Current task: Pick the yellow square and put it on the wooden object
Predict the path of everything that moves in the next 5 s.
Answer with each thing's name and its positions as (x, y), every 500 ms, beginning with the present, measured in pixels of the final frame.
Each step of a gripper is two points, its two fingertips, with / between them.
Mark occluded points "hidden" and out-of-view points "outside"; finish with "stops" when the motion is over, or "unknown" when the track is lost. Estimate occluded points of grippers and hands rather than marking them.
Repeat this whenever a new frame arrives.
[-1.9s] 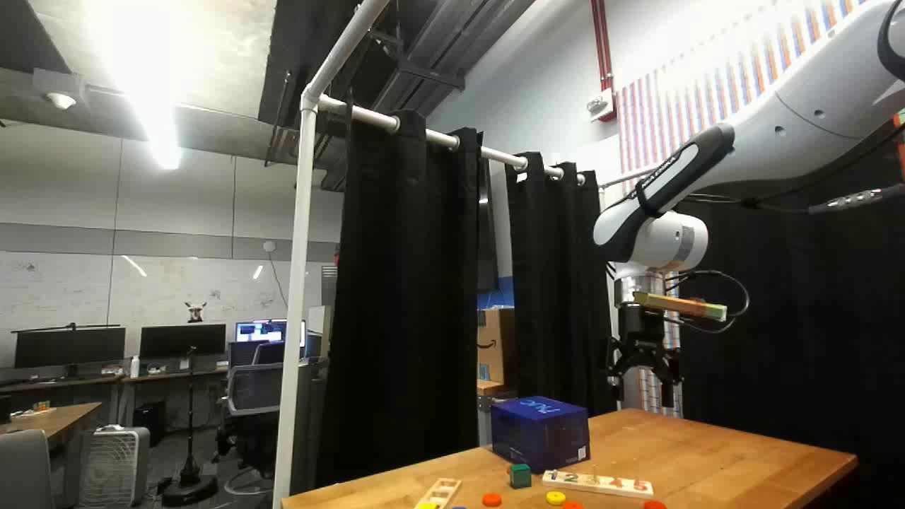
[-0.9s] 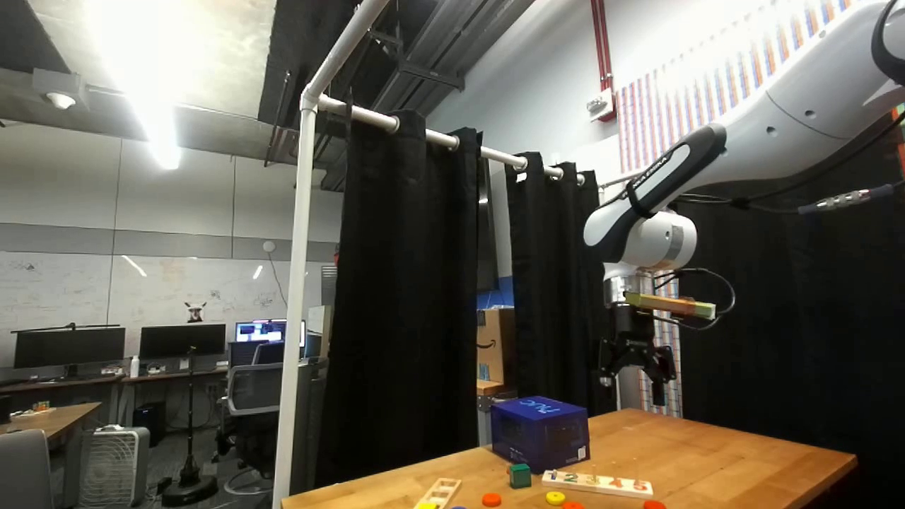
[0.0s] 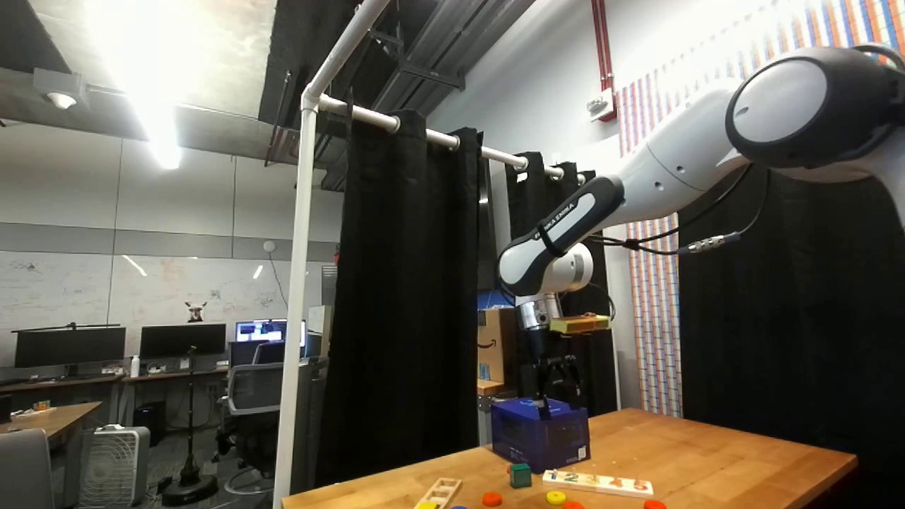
gripper: (576, 409)/(549, 419) (556, 432)/(532, 443) (536, 452)/(512, 463) (527, 481)/(504, 495) (522, 497)/outside (520, 505)/outside (516, 504)/outside (511, 508)/outside (507, 508)/outside (494, 493)/(486, 500) (480, 470)/(472, 477)

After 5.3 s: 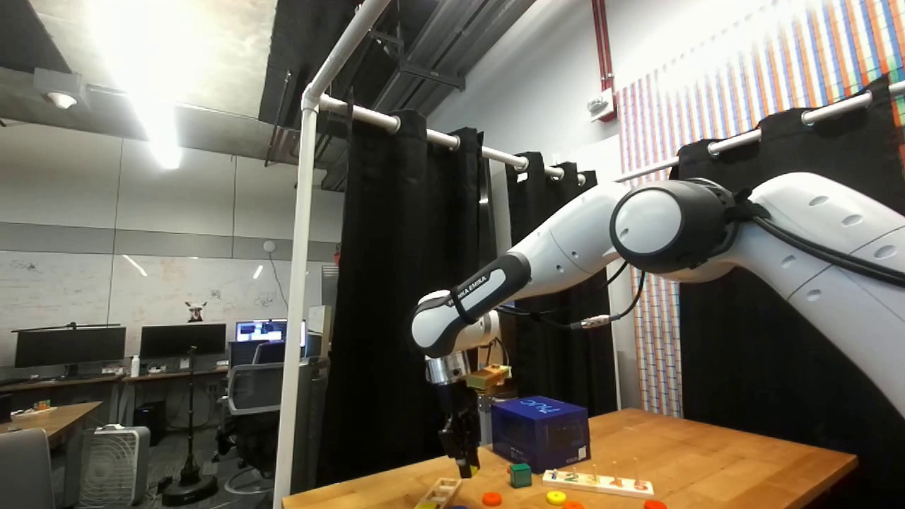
yellow square block: (471, 471) (457, 477) (445, 484) (441, 491) (438, 492) stops
gripper: (476, 467)/(469, 475) (463, 472)/(458, 479) (451, 478)/(446, 485) (446, 487)/(442, 495) (444, 486)/(439, 494) (445, 482)/(436, 496) (448, 467)/(436, 485) (481, 421)/(464, 437) (540, 411)/(515, 426) (589, 443)/(560, 460) (612, 454)/(583, 474)

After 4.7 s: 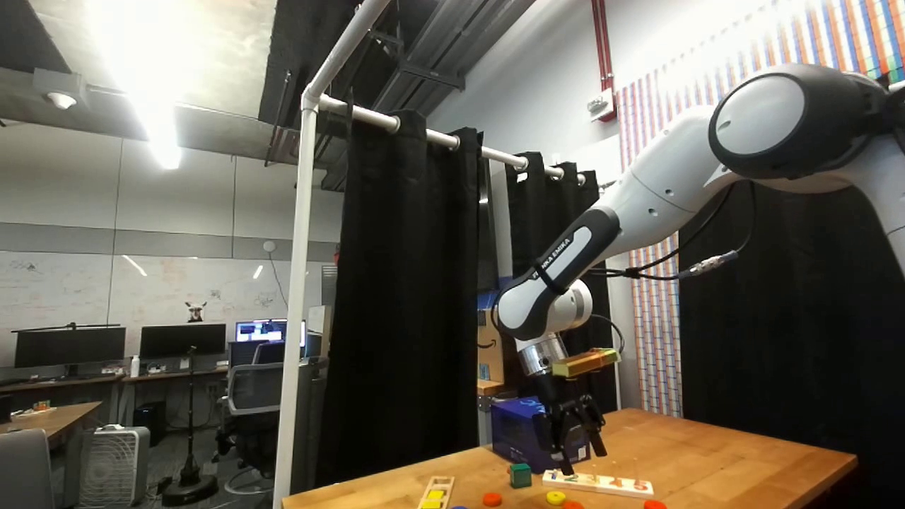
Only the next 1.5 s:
gripper: (601, 454)/(571, 472) (622, 449)/(596, 470) (637, 437)/(622, 457) (643, 439)/(630, 455)

